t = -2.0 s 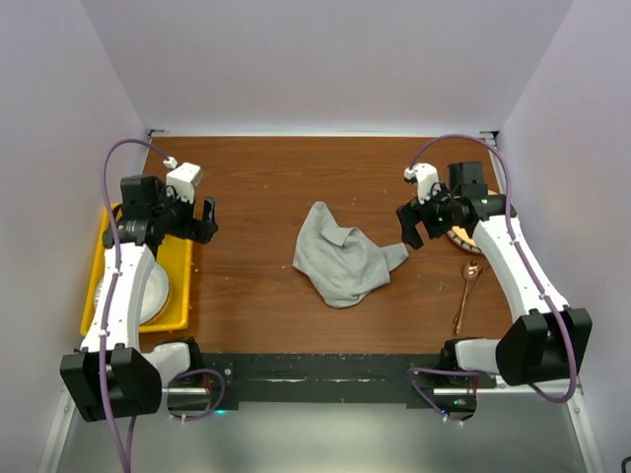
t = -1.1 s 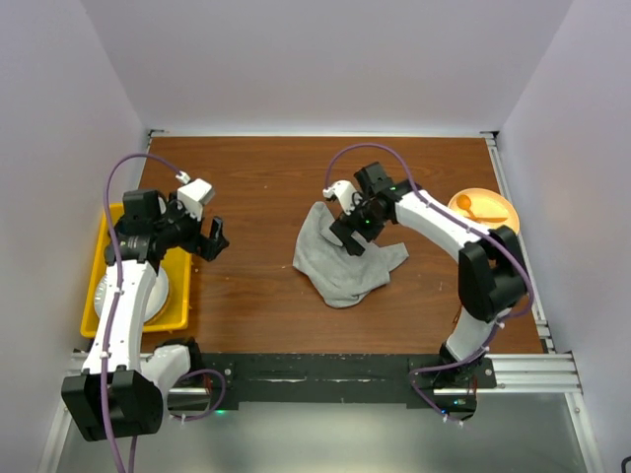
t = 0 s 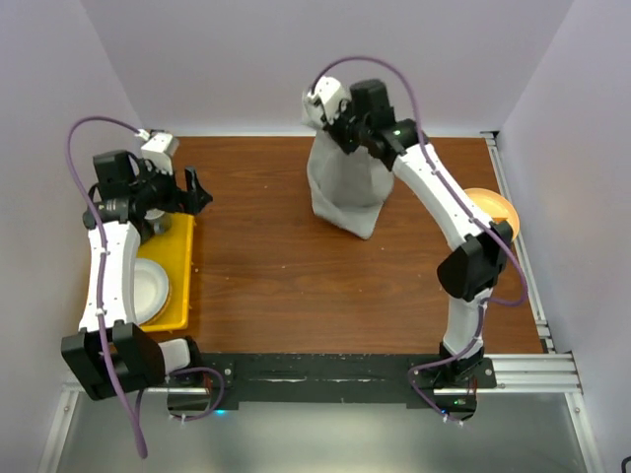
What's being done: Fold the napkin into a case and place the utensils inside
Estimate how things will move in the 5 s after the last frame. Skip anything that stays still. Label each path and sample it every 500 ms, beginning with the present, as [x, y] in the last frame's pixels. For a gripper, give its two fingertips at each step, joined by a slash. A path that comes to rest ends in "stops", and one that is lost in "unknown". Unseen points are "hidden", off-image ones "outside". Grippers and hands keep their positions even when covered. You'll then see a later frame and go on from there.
gray cloth napkin: [347, 172] [309, 234] [309, 244] [310, 243] [311, 242] [311, 242] [312, 242] [293, 234] stops
robot's left gripper: [182, 191]/[211, 197] [186, 187]/[213, 199] [256, 234]/[268, 251] [328, 256]/[332, 280] [346, 266]/[348, 277] [341, 249]/[341, 249] [300, 201]/[300, 201] [236, 161]/[236, 161] [247, 159]/[247, 159] [249, 164]/[249, 164] [250, 167]/[250, 167]
robot's right gripper: [334, 137]/[334, 136] [324, 254]/[327, 218] [354, 226]/[371, 210] [369, 205]/[388, 197] [367, 201]/[381, 196] [375, 203]/[375, 203] [384, 208]/[384, 208] [406, 194]/[406, 194] [369, 182]/[391, 172] [361, 213]/[378, 212] [362, 216]/[362, 216]

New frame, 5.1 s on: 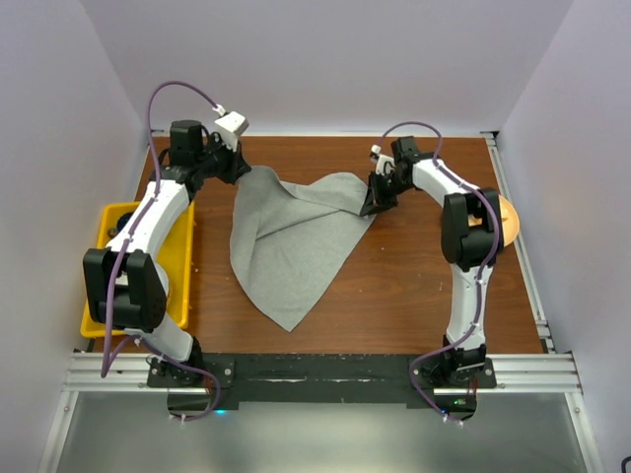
gray cloth napkin: [294, 235] [292, 231] [308, 178] [328, 116] [330, 126] [327, 159] [323, 191] [322, 215] [322, 226] stops
robot's left gripper: [249, 167]/[249, 167] [223, 168]/[223, 168] [231, 99]/[231, 99] [211, 26]/[211, 26] [247, 208]/[247, 208] [233, 255]/[234, 279] [253, 252]/[255, 262] [249, 271]/[250, 280] [252, 249]/[255, 271] [243, 183]/[257, 213] [239, 290]/[241, 299]
robot's right gripper: [363, 214]/[363, 214] [391, 182]/[391, 182] [394, 97]/[394, 97] [434, 15]/[434, 15] [402, 210]/[402, 210] [405, 250]/[427, 234] [385, 250]/[395, 242] [398, 271]/[406, 262] [391, 239]/[405, 225] [392, 187]/[412, 169] [397, 290]/[401, 278]

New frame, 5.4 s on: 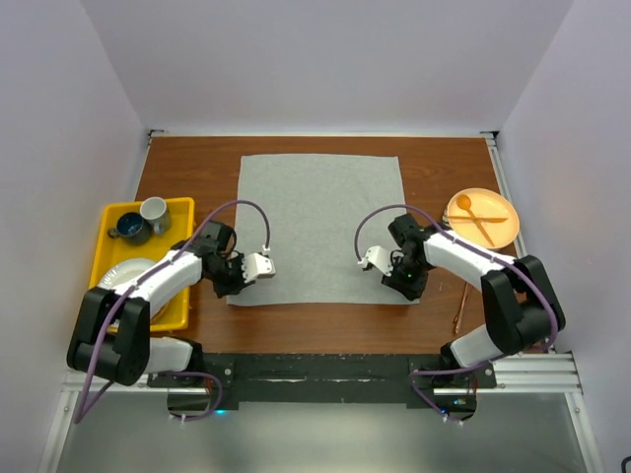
gray cloth napkin: [322, 231] [322, 233] [322, 234] [322, 234] [322, 234] [322, 234] [322, 234] [322, 234] [322, 231] [323, 233] [323, 249]
robot's left gripper: [237, 289]/[237, 292] [232, 290]/[233, 293] [244, 216]/[254, 247] [236, 122]/[263, 134] [236, 152]/[245, 153] [238, 156]/[245, 156] [240, 160]/[247, 160] [244, 158]/[246, 158] [245, 152]/[245, 152] [237, 151]/[237, 151] [235, 227]/[235, 227]
robot's right gripper: [410, 299]/[411, 293] [413, 298]/[414, 295] [391, 241]/[406, 216] [386, 145]/[415, 134] [393, 166]/[407, 164] [392, 162]/[401, 161] [397, 160]/[397, 160] [396, 160]/[396, 160] [395, 157]/[395, 157] [403, 146]/[403, 146] [412, 219]/[412, 219]

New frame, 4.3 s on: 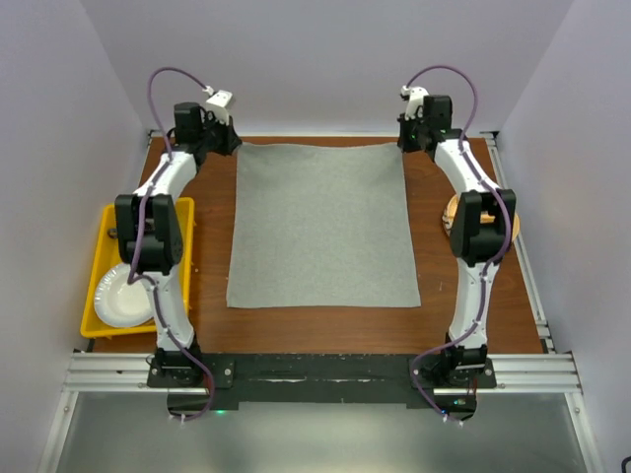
gray cloth napkin: [322, 228] [323, 244] [323, 254] stops
robot's left gripper: [240, 141]/[240, 141] [235, 198]/[235, 198] [234, 254]/[234, 254] [234, 240]/[234, 240] [229, 256]/[229, 256] [234, 275]/[234, 275] [234, 266]/[234, 266] [231, 269]/[231, 269] [235, 281]/[235, 281] stops
robot's right gripper: [399, 143]/[399, 143] [411, 196]/[411, 196] [409, 240]/[409, 240] [411, 231]/[411, 231] [419, 255]/[419, 255] [406, 273]/[406, 273] [410, 262]/[410, 262] [416, 265]/[416, 265] [415, 275]/[415, 275] stops

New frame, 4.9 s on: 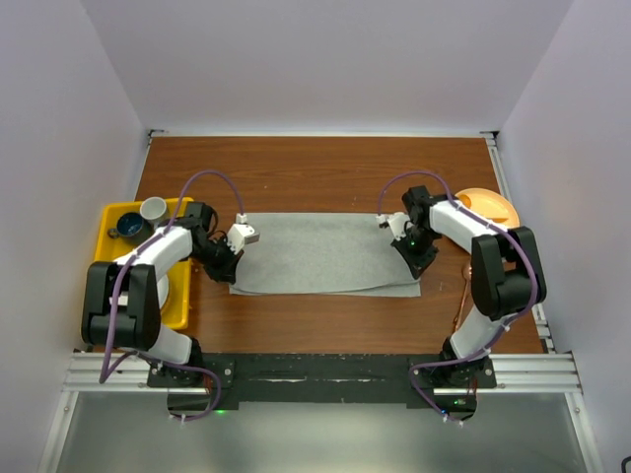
robot's left gripper: [234, 281]/[234, 281] [234, 280]/[234, 280] [235, 259]/[241, 269] [237, 278]/[238, 279] [229, 205]/[249, 228] [259, 158]/[282, 164] [295, 209]/[311, 207] [301, 221]/[314, 213] [292, 220]/[303, 207] [261, 212]/[270, 197] [278, 204]/[287, 191]
robot's right gripper: [416, 276]/[416, 276] [414, 275]/[414, 275] [408, 273]/[416, 264] [408, 283]/[414, 279] [389, 216]/[412, 198] [355, 146]/[380, 145] [323, 208]/[345, 212] [317, 210]/[336, 218] [321, 214]/[337, 224] [329, 213]/[344, 222] [295, 194]/[309, 206]

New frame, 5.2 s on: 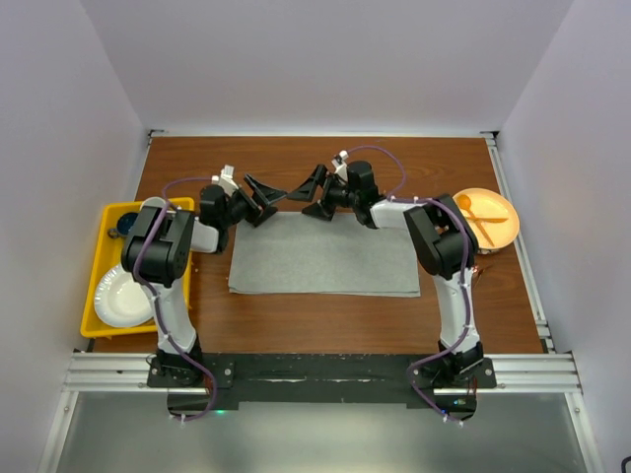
gray cloth napkin: [324, 254] [324, 254] [322, 252] [319, 250] [319, 250] [319, 249] [313, 265] [313, 267] [313, 266] [315, 263] [317, 261]
robot's left gripper: [276, 208]/[286, 193] [267, 213]/[278, 196] [262, 212]/[272, 195] [261, 211]/[271, 195] [263, 203]/[274, 190] [259, 208]/[272, 195] [270, 182]/[290, 178] [257, 182]/[279, 196] [261, 239]/[263, 242] [270, 221]/[271, 223] [274, 220]/[275, 222]
robot's right gripper: [289, 197]/[303, 210] [312, 200]/[325, 215] [361, 196]/[374, 209] [374, 199]/[387, 210] [377, 196]/[393, 206] [365, 212]/[383, 218] [364, 247]/[383, 251] [364, 233]/[385, 229] [364, 254]/[369, 251] [368, 259]/[374, 256] [396, 265]/[399, 263]

